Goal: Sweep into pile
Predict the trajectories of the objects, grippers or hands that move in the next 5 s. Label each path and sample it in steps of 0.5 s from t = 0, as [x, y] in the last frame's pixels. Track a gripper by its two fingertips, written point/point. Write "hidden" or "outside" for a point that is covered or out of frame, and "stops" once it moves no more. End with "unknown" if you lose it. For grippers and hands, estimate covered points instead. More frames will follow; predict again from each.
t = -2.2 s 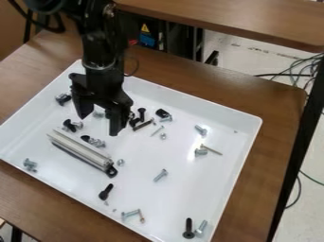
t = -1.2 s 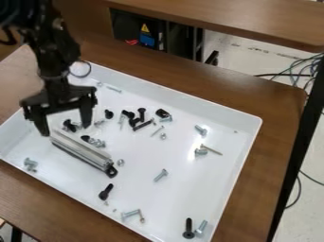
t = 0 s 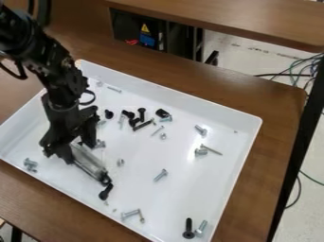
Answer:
aluminium extrusion bar: [80, 157] [84, 159] [134, 179] [186, 194] [202, 179] [188, 154] [142, 125] [84, 111] [74, 130] [115, 149] [177, 185]
long black countersunk screw: [188, 229] [188, 229] [188, 229] [190, 226] [198, 212] [199, 189] [204, 169] [223, 166] [228, 168] [228, 168] hidden
thick silver hex bolt: [201, 228] [201, 228] [201, 228] [202, 226] [209, 213] [212, 207] [212, 206] stops
long brass screw: [211, 150] [211, 150] [211, 150] [211, 150] hidden hidden hidden hidden hidden [52, 124] [52, 124]
black oval T-nut: [163, 113] [163, 113] [163, 113] [163, 113] [163, 113] hidden hidden hidden [86, 83] stops
thin dark bolt: [143, 125] [143, 125] [143, 125] [143, 125] [143, 125] [143, 125] [143, 125] hidden hidden [32, 136] [32, 136]
short black screw: [109, 114] [109, 114] [109, 114] [109, 114] [109, 114] [109, 114] [96, 113] [62, 112] [32, 123] [26, 129] [25, 130]
black countersunk screw: hidden hidden hidden [69, 125] [69, 125] [69, 125] [68, 126] [57, 129] [34, 142] [31, 155] [30, 157]
short black screw: hidden hidden hidden [60, 134] [60, 135] [60, 135] [60, 134] [60, 137] [55, 150] [43, 163] [40, 165]
robot gripper: [69, 163]/[92, 148] [72, 162]/[93, 155] [124, 174]/[145, 177] [180, 184]/[199, 195] [197, 171]/[214, 181] [181, 147]/[198, 155] [133, 120]/[150, 125] [74, 106]/[92, 111] [64, 123]/[84, 128] [107, 138]/[126, 146] [171, 172]/[190, 183]

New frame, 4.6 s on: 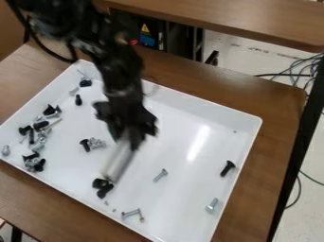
aluminium extrusion bar: [123, 153] [190, 194] [206, 198] [207, 196] [163, 182] [94, 160] [63, 138] [101, 122] [175, 141] [201, 148] [200, 162]
long black countersunk screw: [228, 168] hidden hidden hidden [209, 165] [210, 177] [212, 188] [212, 188] [212, 188] [212, 188] [209, 190]
thick silver hex bolt: [212, 206] [215, 206] hidden hidden [216, 187] [217, 188] [219, 189] [219, 189] [219, 189] [219, 189] [217, 195]
black oval T-nut: [101, 184] [101, 184] [101, 184] [101, 184] [101, 184] [80, 176] [60, 168] stops
black socket bolt: [105, 191] [105, 191] [105, 191] [105, 191] [105, 191] [82, 185] [58, 178] stops
silver bolt: [161, 175] [161, 175] [161, 175] [161, 175] hidden hidden [66, 165] stops
silver nut: [120, 163] [120, 163] [120, 163] [120, 163] [120, 163] [93, 160] [65, 157] stops
small brass screw: [141, 216] [141, 216] [141, 216] [141, 216] [142, 216] [142, 203] [136, 192] [120, 196] [115, 202] [115, 208] [115, 209]
black countersunk screw: [85, 145] [85, 145] [85, 145] [85, 145] [85, 145] [69, 149] [53, 153] stops
silver bolt with nuts: [97, 143] [97, 143] [97, 143] [97, 143] [97, 143] [84, 139] [71, 135] stops
robot gripper: [116, 141]/[134, 150] [184, 180]/[203, 192] [199, 186]/[219, 197] [199, 186]/[220, 196] [153, 175]/[174, 180] [83, 155]/[105, 157] [51, 136]/[74, 135] [90, 122]/[111, 117] [164, 146]/[179, 135] [192, 152]/[207, 141] [191, 166]/[206, 155]

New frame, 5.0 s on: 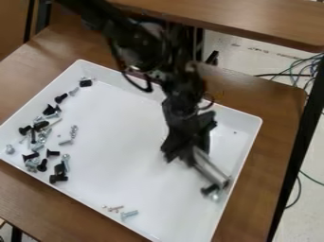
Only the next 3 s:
aluminium extrusion bar: [200, 162] [166, 154] [132, 146] [95, 138] [57, 129] [56, 127] [55, 126]
long black countersunk screw: [209, 190] [186, 194] [163, 198] [142, 202] [121, 206] stops
thick silver hex bolt: [217, 195] [208, 207] [199, 220] [196, 225] stops
long brass screw: [52, 124] [52, 124] [52, 124] hidden hidden hidden [38, 132]
thin dark bolt: [33, 136] [33, 136] [33, 136] [31, 136] [27, 137] [22, 142] [20, 144]
short black screw: [25, 130] [25, 130] [25, 130] [24, 130] [22, 130] [18, 134] [15, 136]
black countersunk screw: [53, 153] [53, 153] [53, 153] [51, 154] [48, 156] [46, 157] [46, 158]
silver bolt with nuts: [71, 135] [71, 135] [71, 135] [59, 137] [38, 138] [33, 143] [29, 145]
robot gripper: [191, 166]/[206, 155] [156, 156]/[173, 150] [122, 146]/[140, 145] [85, 137]/[105, 138] [45, 128]/[68, 131] [37, 118]/[69, 121] [32, 112]/[69, 115]

